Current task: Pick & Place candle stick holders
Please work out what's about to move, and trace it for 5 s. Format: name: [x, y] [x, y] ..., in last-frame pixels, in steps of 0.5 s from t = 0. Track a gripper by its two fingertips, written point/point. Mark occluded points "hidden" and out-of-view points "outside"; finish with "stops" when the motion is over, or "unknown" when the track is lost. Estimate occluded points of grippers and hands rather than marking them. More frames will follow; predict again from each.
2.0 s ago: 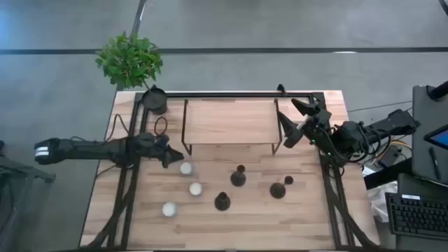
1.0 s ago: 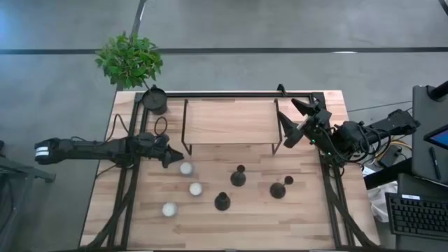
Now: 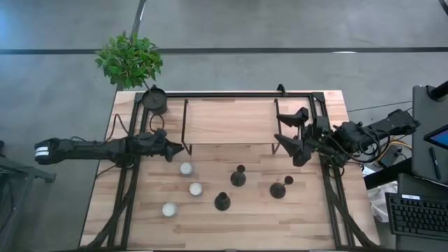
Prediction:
wooden shelf with black metal legs: [231, 124] [231, 124] [236, 130] stops
robot's left gripper: [184, 144]/[186, 146] [182, 133]/[185, 135] [180, 123]/[180, 127] [178, 117]/[180, 121] [166, 102]/[167, 108] [161, 108]/[163, 115] [162, 117]/[162, 123] [164, 113]/[163, 117] [180, 132]/[180, 137] [179, 131]/[179, 136] [176, 124]/[177, 130]
robot's right gripper: [275, 134]/[276, 116] [276, 133]/[277, 115] [285, 134]/[279, 117] [279, 131]/[284, 109] [276, 133]/[282, 111] [276, 134]/[281, 111] [281, 133]/[280, 113] [340, 167]/[315, 145] [297, 146]/[286, 130] [272, 138]/[275, 125] [286, 139]/[293, 130]

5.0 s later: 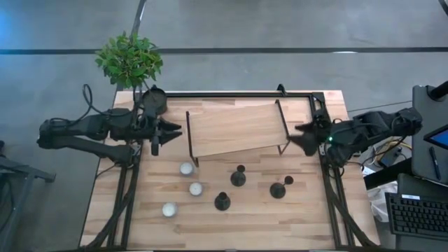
robot's left gripper: [176, 124]/[177, 130] [174, 119]/[174, 125] [173, 119]/[174, 125] [173, 118]/[174, 124] [177, 123]/[179, 128] [178, 130]/[182, 133] [188, 140]/[191, 142] [191, 138]/[193, 140] [191, 134]/[192, 134] [190, 128]/[191, 129] [189, 123]/[190, 124]
robot's right gripper: [286, 139]/[293, 130] [281, 147]/[290, 137] [285, 135]/[294, 126] [292, 132]/[298, 127] [289, 132]/[296, 127] stops

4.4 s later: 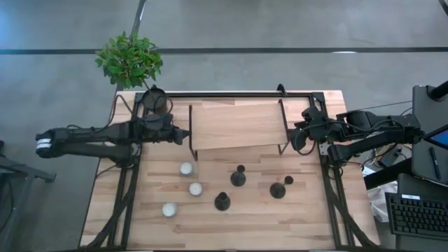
robot's left gripper: [190, 130]/[191, 130] [189, 124]/[190, 125] [189, 120]/[189, 121] [181, 123]/[185, 125] [160, 124]/[160, 129] [153, 122]/[153, 127] stops
robot's right gripper: [287, 130]/[294, 125] [287, 130]/[293, 125] [287, 130]/[293, 125] [287, 130]/[293, 125] [292, 141]/[297, 135] [300, 158]/[304, 152] [304, 176]/[307, 171] [301, 166]/[305, 162] [295, 176]/[297, 171] [290, 184]/[292, 179] [288, 196]/[289, 190]

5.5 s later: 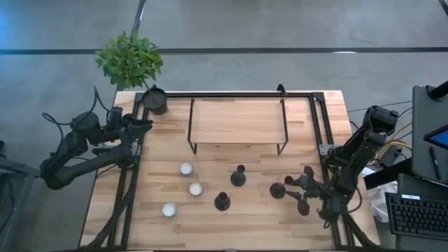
tall black candlestick holder: [281, 187] [281, 187] [283, 172] [285, 149] [282, 125] [262, 100] [263, 96] [267, 95] [269, 95] stops
robot's right gripper: [284, 191]/[286, 184] [282, 190]/[283, 184] [279, 187]/[279, 185] [279, 178]/[279, 178] [282, 116]/[282, 116] [259, 95]/[259, 95] [264, 90]/[264, 90] [268, 92]/[268, 92] [268, 92]/[268, 92] [269, 95]/[270, 95] [270, 96]/[270, 96]

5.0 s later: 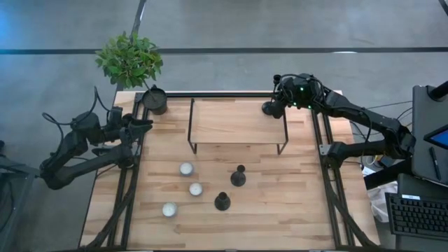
robot's right gripper: [270, 96]/[270, 96] [271, 97]/[271, 97] [272, 98]/[272, 98] [272, 101]/[273, 100] [271, 101]/[274, 98] [274, 100]/[279, 95] [293, 123]/[295, 119] [311, 144]/[310, 142] [311, 158]/[308, 156] [289, 181]/[288, 180] [265, 177]/[265, 177]

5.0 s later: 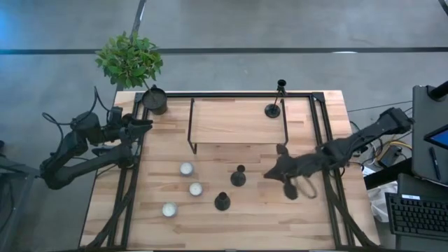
robot's right gripper: [264, 176]/[264, 176] [250, 177]/[250, 177] [244, 172]/[244, 171] [244, 171]/[244, 168] [243, 176]/[245, 170] [242, 174]/[243, 169] [239, 174]/[240, 169] [239, 173]/[240, 170] [246, 174]/[247, 169] [247, 178]/[249, 170] [238, 178]/[240, 170]

